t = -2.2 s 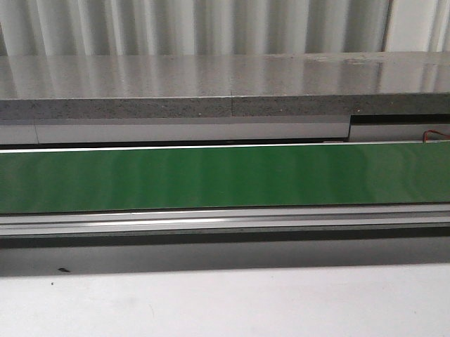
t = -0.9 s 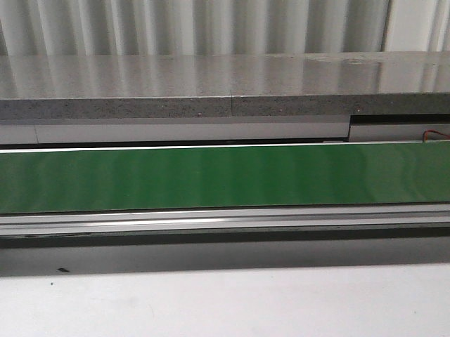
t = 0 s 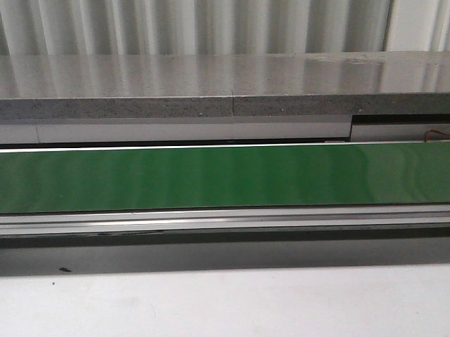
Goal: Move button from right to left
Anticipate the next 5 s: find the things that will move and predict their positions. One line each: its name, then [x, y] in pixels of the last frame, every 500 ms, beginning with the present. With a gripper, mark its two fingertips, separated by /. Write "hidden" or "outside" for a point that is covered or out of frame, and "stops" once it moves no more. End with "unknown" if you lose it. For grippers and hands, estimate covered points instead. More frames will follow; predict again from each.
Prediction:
yellow push button with blue base: hidden hidden hidden hidden hidden hidden [448, 146] [437, 151] [412, 154] [383, 156] [350, 157]

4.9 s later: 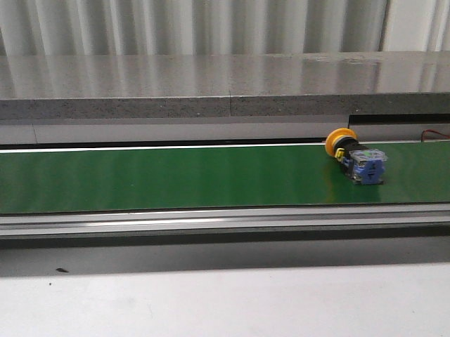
yellow push button with blue base: [356, 157] [323, 157] [291, 158] [260, 159] [229, 160] [195, 160] [175, 159] [170, 157] hidden hidden hidden
robot's left gripper: outside outside outside outside/[43, 56] [103, 141]/[166, 115] [164, 168]/[226, 157] [161, 182]/[190, 180] [147, 155]/[174, 154] [38, 117]/[64, 116] outside outside

